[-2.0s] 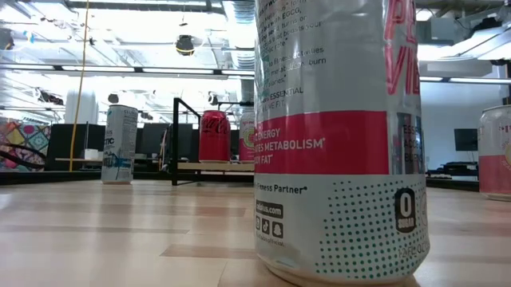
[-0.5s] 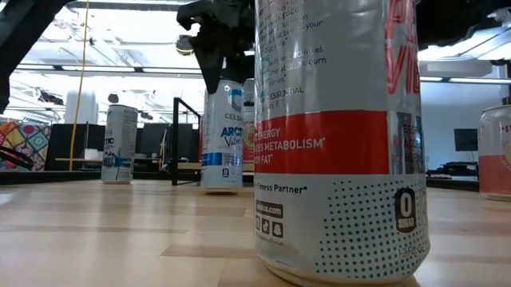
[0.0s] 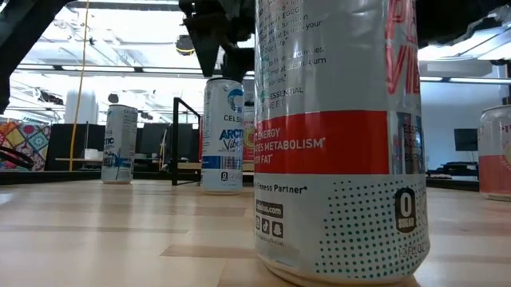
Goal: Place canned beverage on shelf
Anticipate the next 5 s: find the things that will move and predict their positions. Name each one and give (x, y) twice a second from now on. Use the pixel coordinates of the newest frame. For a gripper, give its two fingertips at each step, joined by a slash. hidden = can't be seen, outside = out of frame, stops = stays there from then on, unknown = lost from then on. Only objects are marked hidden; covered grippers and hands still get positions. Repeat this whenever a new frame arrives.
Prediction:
white and blue Celsius can: (223, 136) (223, 136) (223, 136) (223, 136) (223, 136) (223, 136) (226, 137) (230, 137) (232, 137) (232, 137) (238, 137)
robot's left gripper: (230, 97)/(207, 78) (202, 24)/outside (155, 40)/(138, 8) (144, 101)/(116, 76) (141, 86)/(105, 65) (140, 91)/(104, 76) (143, 76)/(108, 63) (143, 77)/(107, 65) (142, 80)/(107, 67) (142, 83)/(106, 71) (142, 86)/(107, 75)
robot's right gripper: (360, 53)/(357, 55) (352, 49)/(349, 51) (317, 7)/(316, 10) (259, 16)/(260, 20) (230, 38)/(235, 51) (230, 49)/(234, 74) (220, 73)/(221, 90) (212, 65)/(214, 81) (224, 73)/(225, 87) (220, 91)/(220, 104) (220, 101)/(227, 110)

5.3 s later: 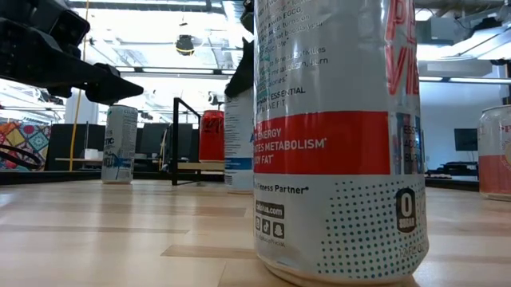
white and blue Celsius can: (244, 137) (256, 125) hidden hidden hidden hidden hidden hidden hidden hidden hidden
robot's left gripper: (141, 88)/(106, 77) (141, 89)/(106, 77) (141, 90)/(107, 79) (141, 91)/(107, 80) (141, 92)/(107, 82) (141, 92)/(107, 82) (141, 93)/(107, 83) (141, 94)/(107, 85) stops
robot's right gripper: (227, 99)/(241, 105) (247, 92)/(272, 100) (261, 105)/(288, 109) (259, 104)/(287, 107) (263, 71)/(281, 78) (263, 87)/(268, 92) (277, 96)/(273, 101) (277, 98)/(272, 102) (272, 95)/(268, 99) (269, 119)/(265, 120) (271, 115)/(268, 118)

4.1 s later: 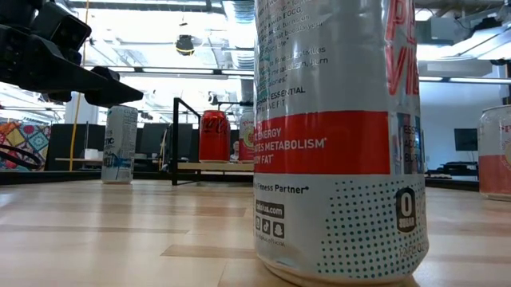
robot's left gripper: (141, 94)/(107, 85) (141, 95)/(107, 87) (141, 96)/(108, 88) (140, 98)/(108, 91) (139, 104)/(106, 96) stops
robot's right gripper: (272, 95)/(268, 99) (269, 119)/(265, 120) (272, 114)/(270, 117) (273, 82)/(275, 88) (284, 99)/(288, 103) (285, 107)/(289, 110) (282, 108)/(286, 111) (283, 109)/(287, 111) stops

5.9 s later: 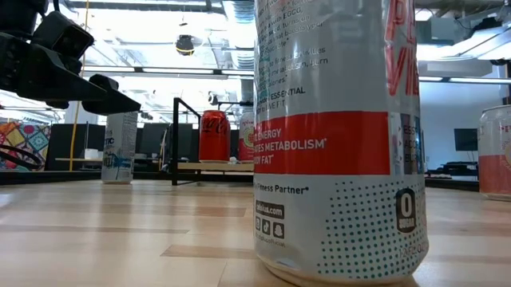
robot's left gripper: (139, 105)/(106, 97) (136, 113)/(103, 102) (139, 103)/(106, 94) (139, 103)/(106, 94) (139, 103)/(106, 94) (135, 113)/(104, 101) (131, 115)/(101, 88) (132, 115)/(102, 88) (129, 122)/(98, 97) stops
robot's right gripper: (284, 72)/(288, 77) (287, 82)/(292, 83) (284, 124)/(285, 124) (285, 127)/(285, 127) (286, 128)/(286, 127) (292, 64)/(292, 64) outside outside outside outside outside

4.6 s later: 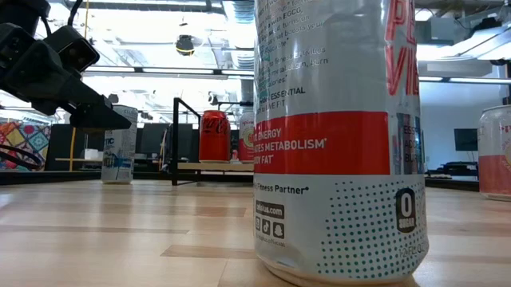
robot's left gripper: (129, 122)/(97, 99) (129, 121)/(97, 98) (129, 122)/(97, 98) (129, 121)/(97, 98) (129, 123)/(97, 100) (129, 123)/(96, 101) (129, 123)/(96, 102) (129, 122)/(96, 102) (129, 122)/(95, 102) (130, 121)/(97, 101) (130, 133)/(109, 118)

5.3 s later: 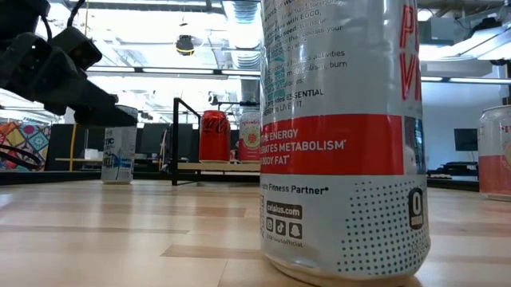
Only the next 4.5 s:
white and blue Celsius can: hidden hidden hidden hidden hidden hidden hidden (449, 179) (411, 177) hidden
robot's left gripper: (136, 119)/(114, 103) (137, 116)/(113, 103) (135, 108)/(98, 98) (131, 103)/(84, 92) (127, 110)/(77, 97) (126, 111)/(76, 98) (126, 110)/(77, 98) (128, 106)/(79, 94) (125, 116)/(75, 104) (138, 109)/(112, 86)
robot's right gripper: outside outside outside outside outside outside outside (382, 58)/(384, 58) (320, 80)/(320, 80) (341, 105)/(342, 106)

